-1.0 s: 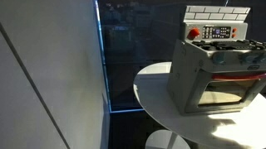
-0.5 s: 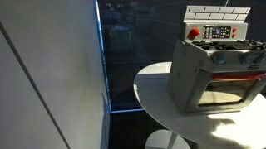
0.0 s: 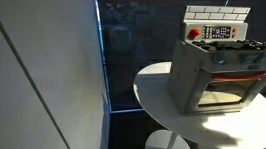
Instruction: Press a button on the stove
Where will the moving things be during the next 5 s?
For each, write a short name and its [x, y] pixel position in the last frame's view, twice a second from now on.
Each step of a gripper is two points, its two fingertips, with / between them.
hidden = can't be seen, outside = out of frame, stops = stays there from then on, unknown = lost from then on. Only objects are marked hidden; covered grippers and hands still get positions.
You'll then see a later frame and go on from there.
black robot gripper: outside outside outside [259, 26]/[264, 28] [258, 27]/[264, 29] [251, 30]/[264, 32] [244, 30]/[264, 33] [241, 30]/[263, 33] [239, 30]/[262, 33] [237, 30]/[260, 33] [236, 31]/[259, 33]

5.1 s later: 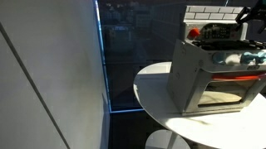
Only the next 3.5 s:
black robot gripper: [236, 31]/[259, 33] [235, 31]/[258, 33] [234, 31]/[258, 33] [239, 30]/[262, 33] [248, 30]/[264, 33] outside outside outside

